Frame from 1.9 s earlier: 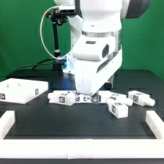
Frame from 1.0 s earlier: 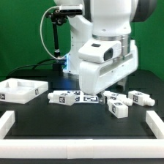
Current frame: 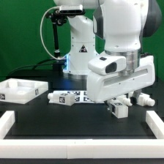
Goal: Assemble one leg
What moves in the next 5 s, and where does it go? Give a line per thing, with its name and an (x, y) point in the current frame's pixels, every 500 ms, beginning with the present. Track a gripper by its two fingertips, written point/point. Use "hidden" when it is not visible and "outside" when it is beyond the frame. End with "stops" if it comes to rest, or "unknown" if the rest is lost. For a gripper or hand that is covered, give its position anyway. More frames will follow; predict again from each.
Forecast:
white table leg: (117, 108) (116, 108) (110, 103) (97, 98) (90, 99) stops
gripper: (113, 111)/(132, 104) (115, 112)/(125, 108) (113, 110)/(121, 107) (93, 98)/(101, 96) (88, 103)/(97, 101) (79, 99)/(97, 94) (49, 79)/(67, 73) (44, 85)/(60, 79) (9, 87)/(24, 80) (1, 91)/(15, 84) outside/(7, 90)

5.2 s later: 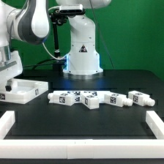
white square tabletop: (17, 91) (20, 89) (34, 85) (47, 88) (53, 89) (79, 105) (88, 111) (111, 124) (122, 127) stops
gripper: outside/(7, 90) outside/(2, 93) (8, 86)/(10, 85) (16, 88)/(18, 87) (22, 88)/(24, 88) (49, 101)/(52, 101) (51, 100)/(54, 100) (78, 119)/(80, 119) (85, 122)/(87, 122) (78, 122)/(93, 122) (76, 106)/(102, 105)

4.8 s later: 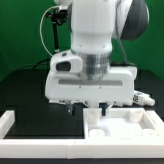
white table leg: (90, 100) (90, 100) (90, 100) (90, 100) (90, 100) (90, 100) (91, 100) (94, 91) (100, 83) (112, 86) (122, 89)
gripper: (75, 115)/(101, 115) (81, 101)/(107, 100) (86, 96)/(110, 95) (85, 95)/(108, 94) (82, 96)/(104, 95) (80, 99)/(101, 99) (84, 102)/(101, 102) (88, 96)/(97, 96) (89, 86)/(100, 84) (109, 85)/(121, 84) (116, 84)/(129, 84)

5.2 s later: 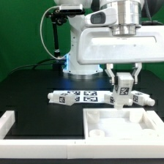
white table leg: (122, 90) (140, 88) (144, 95) (149, 105) (153, 115) (152, 117) (151, 117) stops
gripper: (118, 84)/(131, 84) (135, 80)/(149, 79) (140, 90)/(153, 89) (145, 104)/(158, 103) (146, 111)/(159, 110) (146, 112)/(160, 111) (135, 107)/outside (136, 111)/outside (142, 110)/(161, 109) (145, 110)/(158, 112) (148, 110)/(157, 113)

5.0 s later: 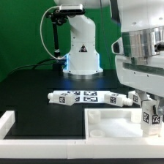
gripper: (148, 110)/(157, 113) (140, 112)/outside (137, 113)/outside (143, 115)/(162, 113) (146, 113)/(160, 115) (151, 112)/(159, 117) (143, 112)/outside (141, 112)/outside (141, 114)/outside (146, 113)/(160, 114) (148, 112)/(157, 116)

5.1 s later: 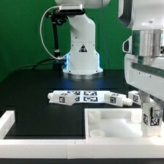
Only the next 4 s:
gripper: (148, 112)/(155, 116) (141, 111)/outside (137, 113)/outside (142, 115)/(162, 116) (145, 114)/(160, 116) (148, 113)/(155, 118) (151, 113)/(152, 117) (151, 113)/(150, 117) (157, 89)/(160, 95)

